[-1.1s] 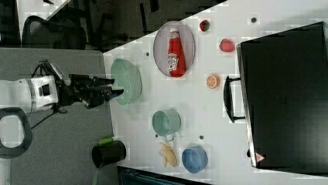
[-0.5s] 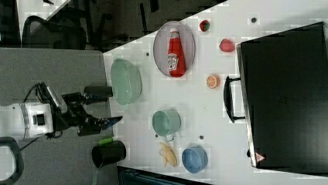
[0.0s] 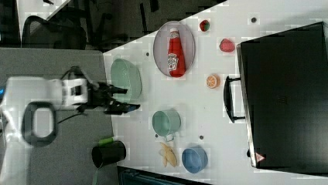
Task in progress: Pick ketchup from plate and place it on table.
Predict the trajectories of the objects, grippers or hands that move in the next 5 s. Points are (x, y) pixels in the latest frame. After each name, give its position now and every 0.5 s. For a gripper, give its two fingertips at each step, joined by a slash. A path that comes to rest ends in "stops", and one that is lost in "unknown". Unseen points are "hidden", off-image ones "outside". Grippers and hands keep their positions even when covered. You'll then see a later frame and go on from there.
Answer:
red ketchup bottle: (176, 55) (176, 55) (176, 55) (176, 55) (176, 54) (175, 54) (174, 52) (168, 56) (161, 65) (155, 78) (156, 91)
black two-finger gripper: (140, 106)/(127, 91) (155, 91)/(146, 83) (168, 75)/(162, 73) (175, 58)/(169, 56) (182, 57)/(176, 56) (185, 57)/(179, 56) (182, 53)/(177, 52) (177, 57)/(171, 55) (170, 67)/(164, 65) (165, 82)/(158, 80) (167, 97)/(159, 95)

